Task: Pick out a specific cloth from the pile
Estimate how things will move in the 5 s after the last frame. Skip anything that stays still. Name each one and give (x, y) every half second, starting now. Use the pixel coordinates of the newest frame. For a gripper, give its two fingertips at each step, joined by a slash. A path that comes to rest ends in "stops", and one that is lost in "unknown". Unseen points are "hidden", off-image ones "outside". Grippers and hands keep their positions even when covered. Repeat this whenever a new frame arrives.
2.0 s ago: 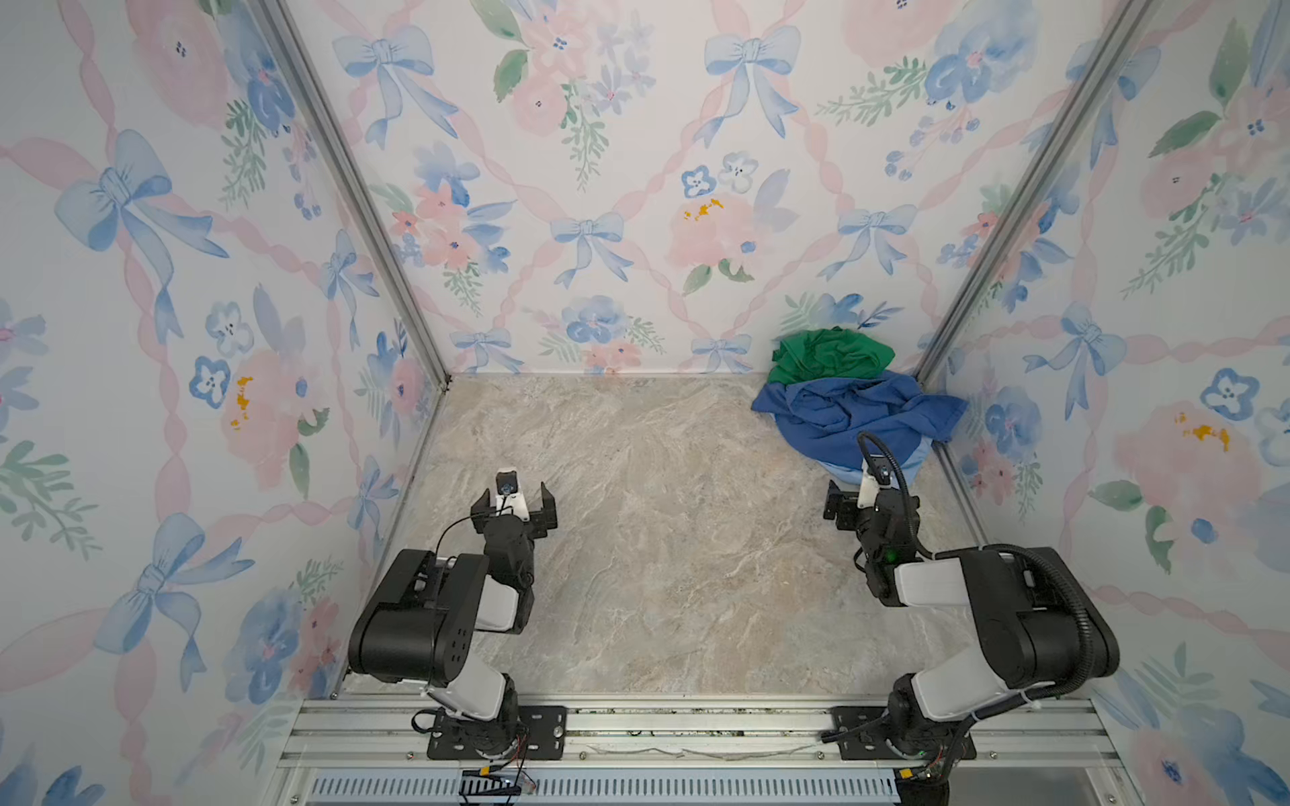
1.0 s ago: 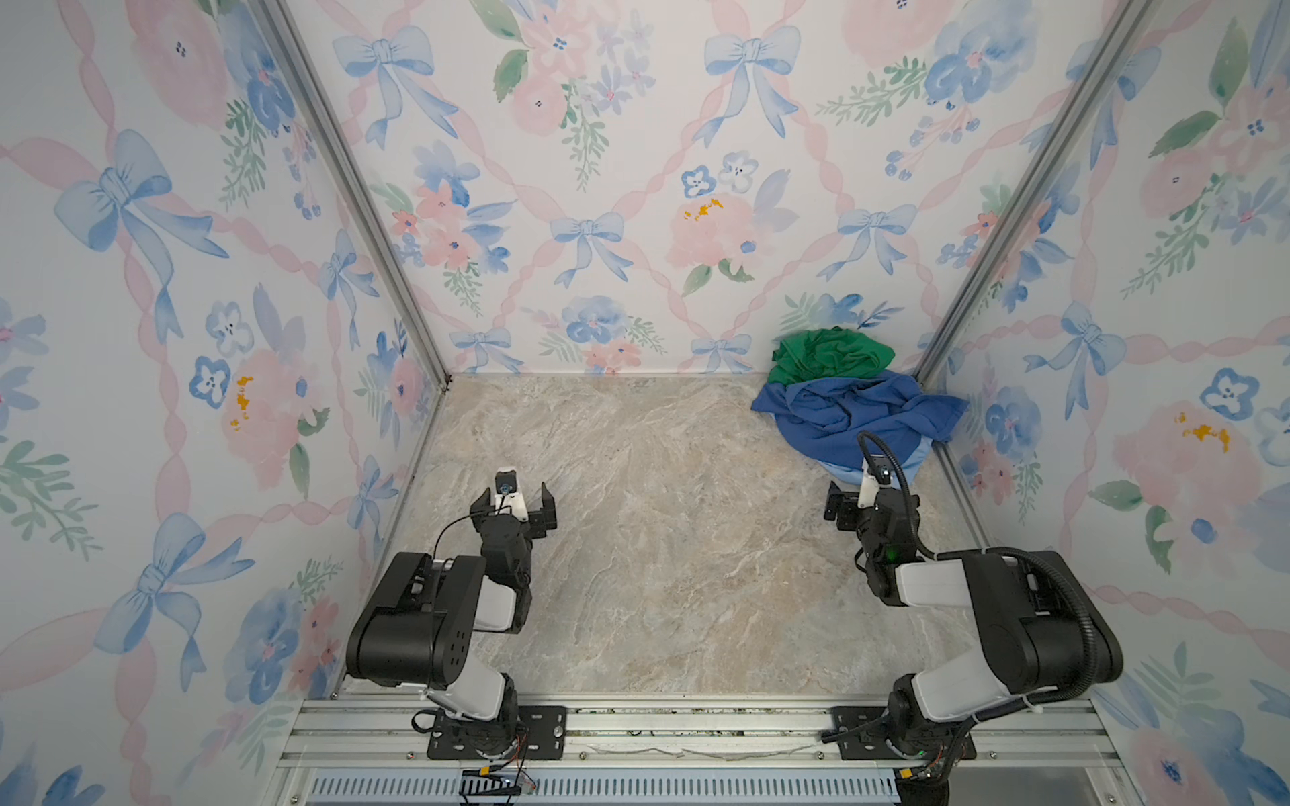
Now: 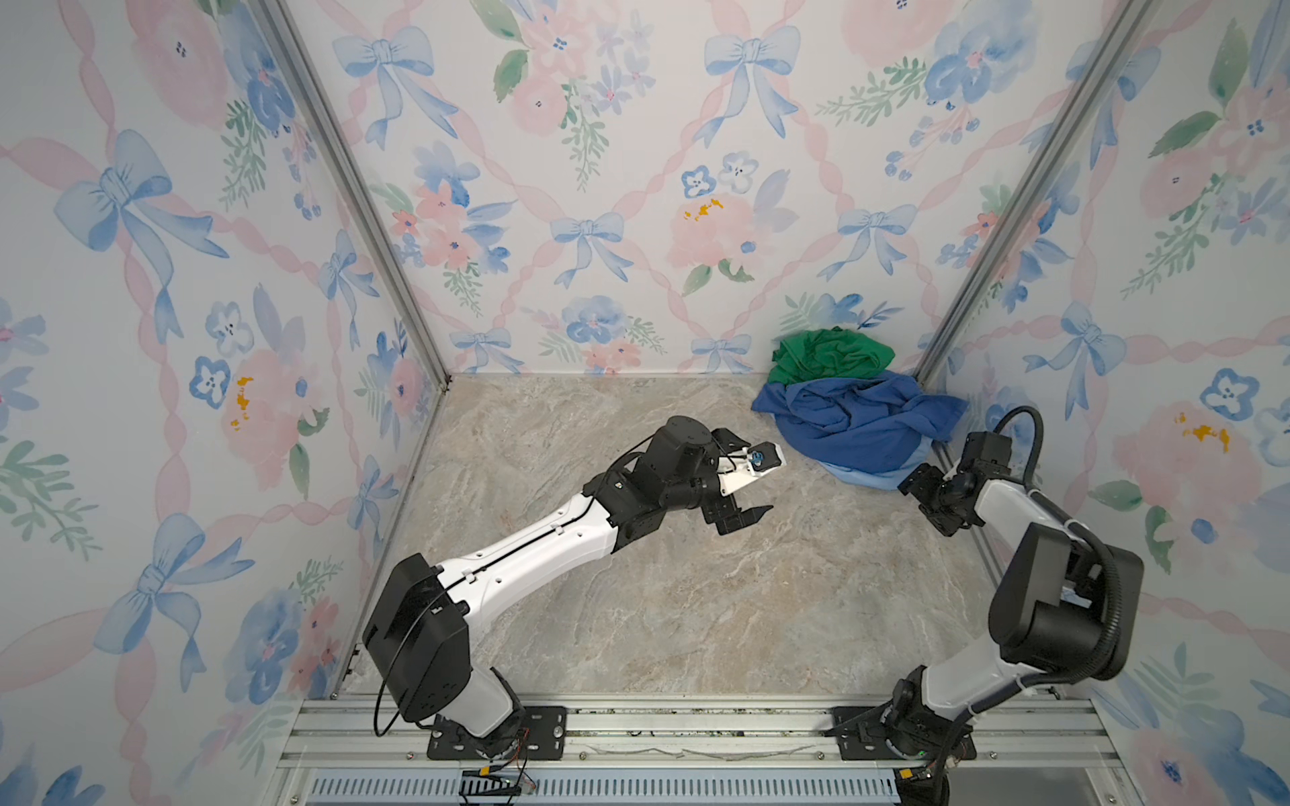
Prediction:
light blue cloth: (865, 447) (865, 447) (865, 447) (867, 426) (879, 357) (813, 323) (701, 355) (664, 462) (644, 500) (643, 500) (648, 453)
dark blue cloth: (855, 417) (855, 417) (855, 417) (853, 408) (855, 377) (859, 389) (845, 447) (852, 441) stops
robot's left gripper: (748, 448)/(769, 506) (737, 470)/(755, 527) (736, 466)/(755, 523) (735, 463)/(754, 521) (733, 461)/(753, 518) (678, 405)/(711, 456) (626, 399)/(670, 448) (607, 447)/(656, 485) (630, 444)/(675, 457) (636, 470)/(668, 478) (635, 436)/(636, 436)
robot's right gripper: (901, 487)/(929, 515) (887, 473)/(908, 498) (890, 474)/(900, 486) (891, 439)/(892, 440) (954, 209)/(955, 211) (830, 132)/(830, 134) (757, 161)/(757, 162) (655, 420)/(671, 435) (744, 475)/(788, 481) (767, 505)/(813, 510) (753, 490)/(800, 494)

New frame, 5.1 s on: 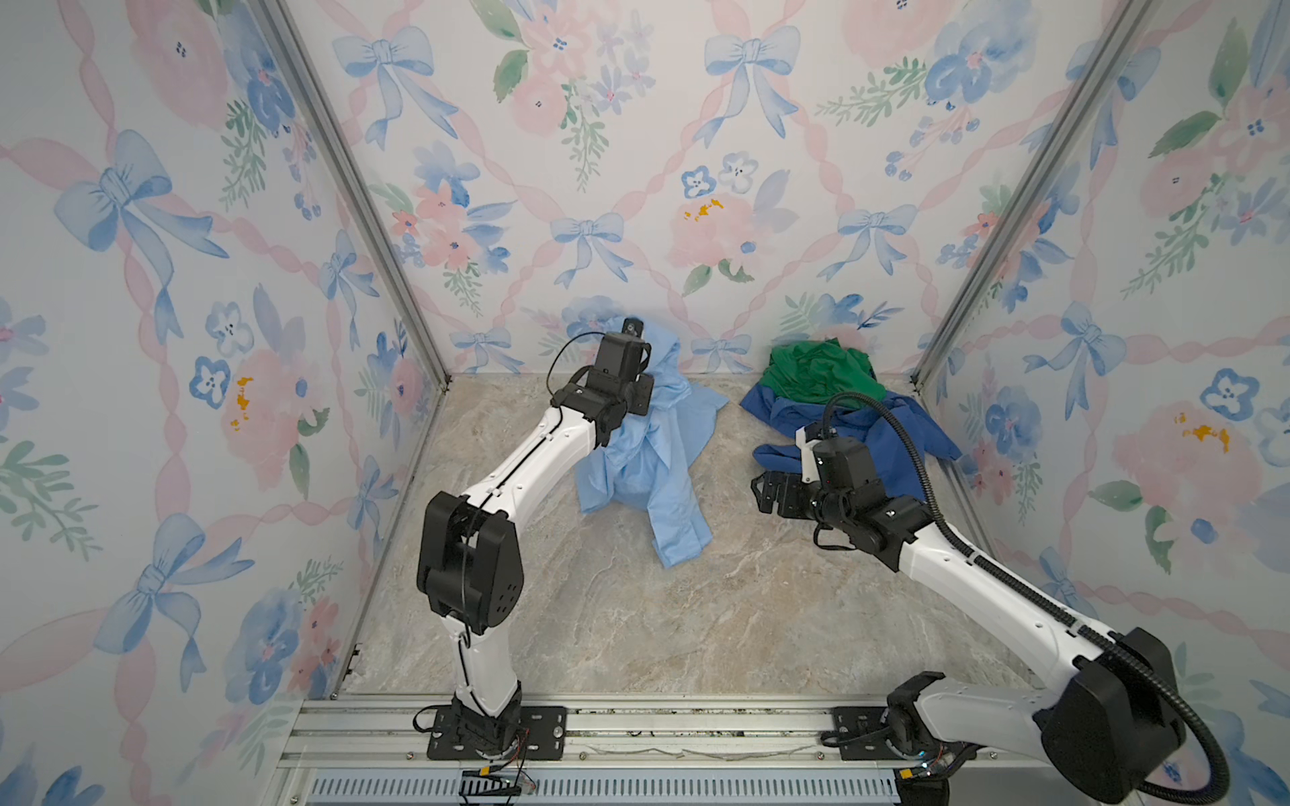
light blue cloth: (649, 439) (573, 314) (529, 353) (574, 483) (577, 521) (570, 528) (570, 526) (579, 522) (584, 520) (586, 493) (588, 467)
robot's left gripper: (629, 380)/(630, 381) (548, 245)/(551, 245) (519, 286)/(522, 286) (591, 427)/(593, 427) (592, 486)/(594, 485) (556, 491)/(585, 486) (530, 515)/(573, 489) (530, 591)/(559, 544) (532, 601)/(560, 560) (534, 552)/(536, 550) (531, 477)/(533, 477)

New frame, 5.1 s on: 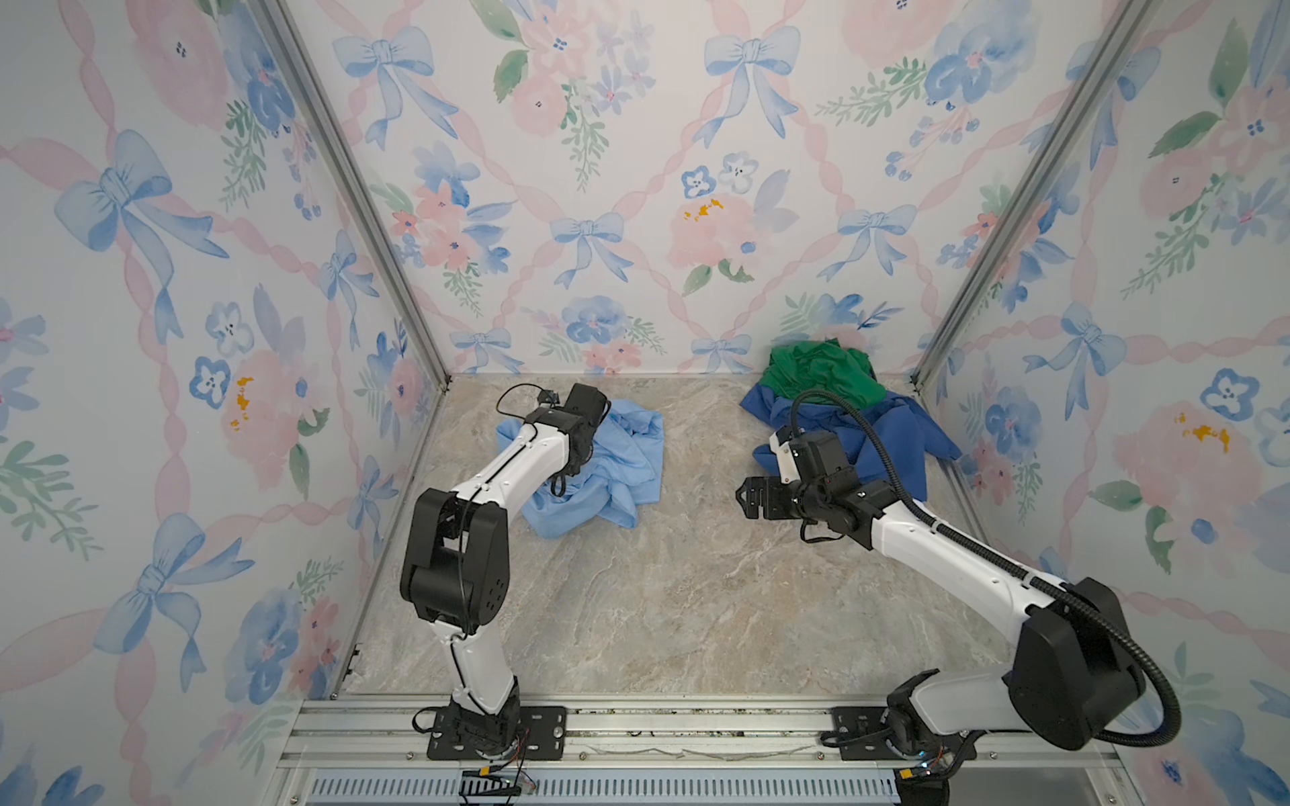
light blue cloth: (588, 461) (615, 441) (629, 457) (633, 460) (637, 461) (638, 459) (642, 448) (609, 413) (540, 420) (480, 439) (503, 445)
robot's left gripper: (532, 463)/(535, 463) (583, 405)/(584, 406) (642, 470)/(643, 472) (645, 444)/(684, 470) (623, 418)/(670, 420) (617, 472)/(660, 478) (637, 461)/(641, 461) (613, 419)/(617, 419) (528, 416)/(533, 416) (476, 431)/(480, 433) (555, 427)/(557, 430)

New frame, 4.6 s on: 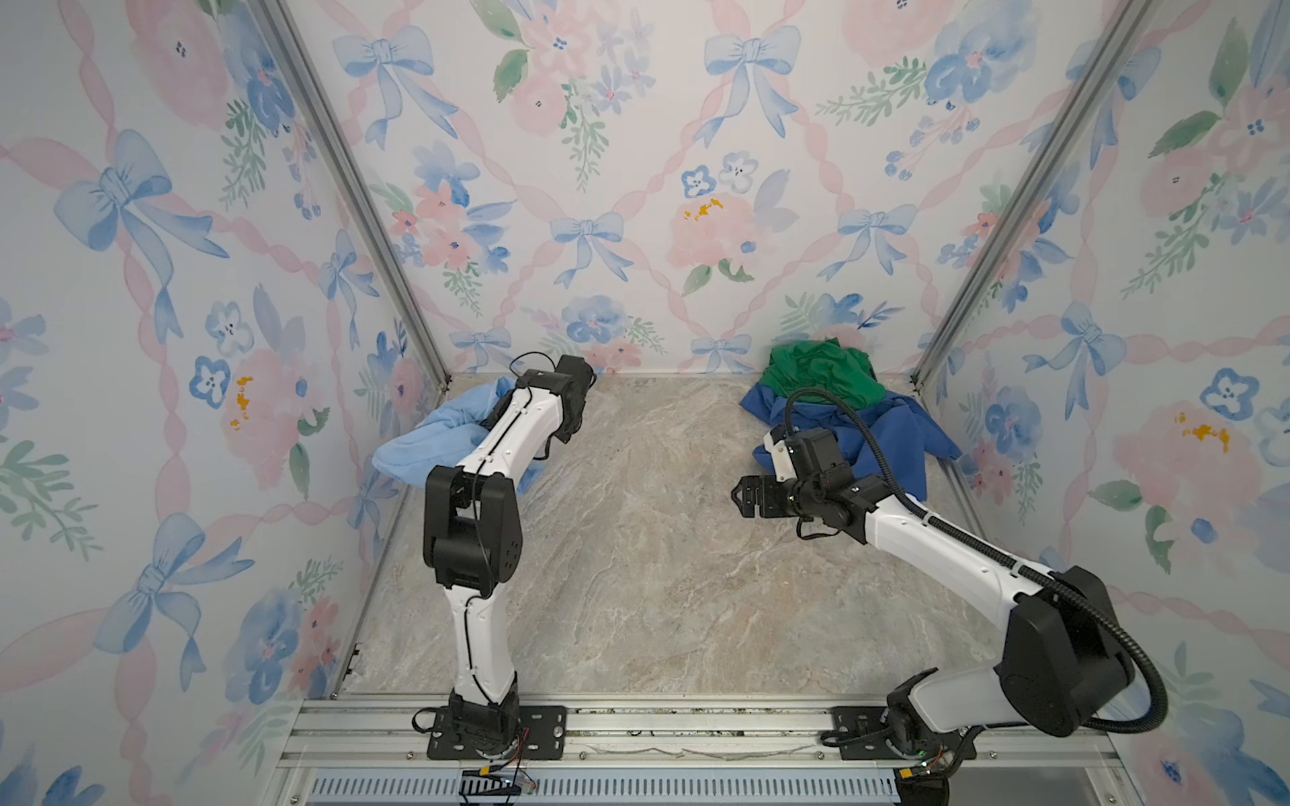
light blue cloth: (468, 439) (515, 447) (546, 452) (531, 443) (524, 429) (524, 429) (524, 429) (524, 431) (522, 433) (520, 440) (521, 446)
robot's left gripper: (484, 428)/(487, 431) (563, 440)/(565, 443) (563, 455)/(566, 456) (542, 441)/(545, 442) (533, 429)/(546, 429) (517, 412)/(553, 410) (518, 400)/(547, 397) (533, 406)/(536, 405) (519, 418)/(556, 407) stops
robot's right gripper: (733, 495)/(777, 493) (746, 500)/(790, 500) (749, 500)/(794, 500) (749, 499)/(794, 500) (750, 495)/(794, 495) (749, 491)/(794, 491) (747, 492)/(792, 492) (745, 492)/(790, 492) (641, 454)/(682, 446) (557, 422)/(592, 414) (540, 431)/(571, 430)

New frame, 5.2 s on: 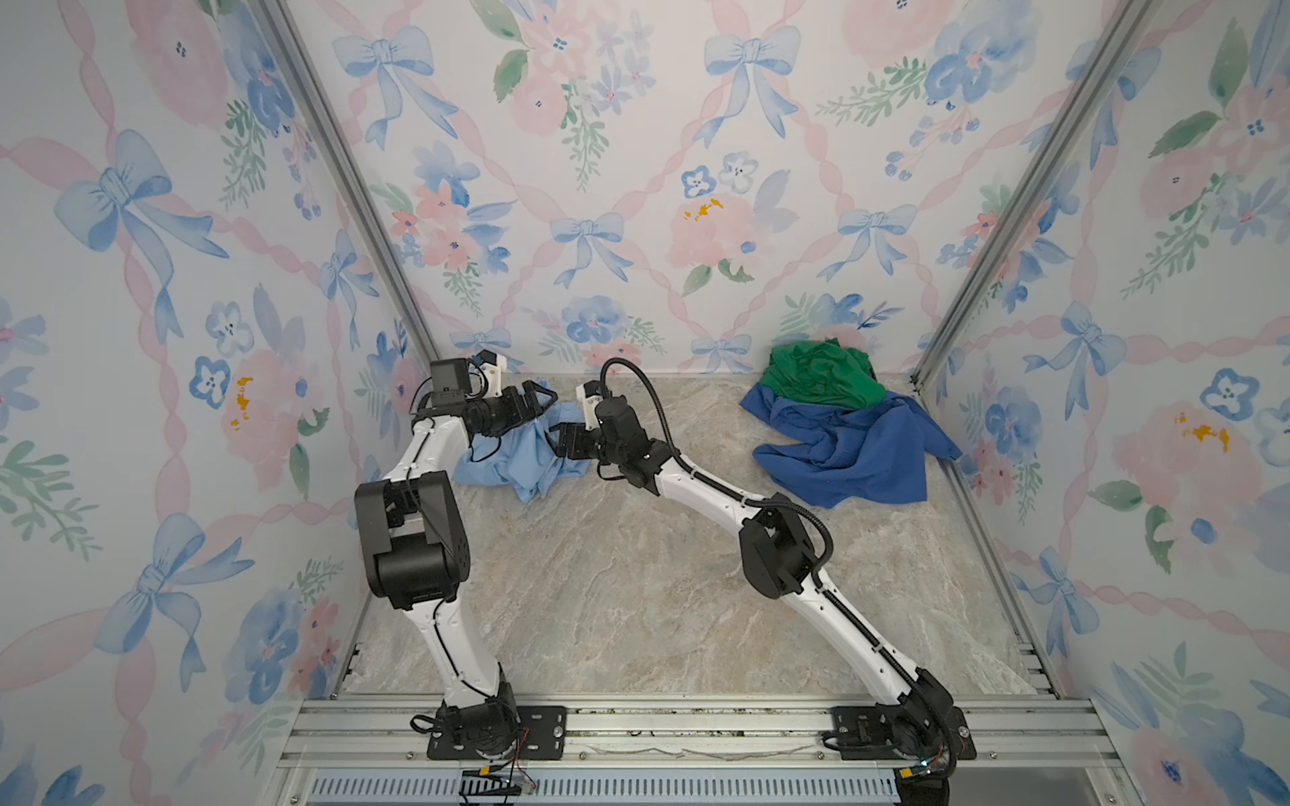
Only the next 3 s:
robot's left gripper: (527, 413)/(556, 397) (528, 409)/(551, 393) (514, 392)/(542, 377) (463, 441)/(509, 419) (479, 523)/(530, 511) (494, 495)/(545, 491) unknown
robot's right gripper: (543, 431)/(569, 431) (561, 430)/(563, 430) (570, 439)/(573, 440) (613, 433)/(653, 437) (777, 496)/(824, 495) (828, 500)/(878, 502) unknown

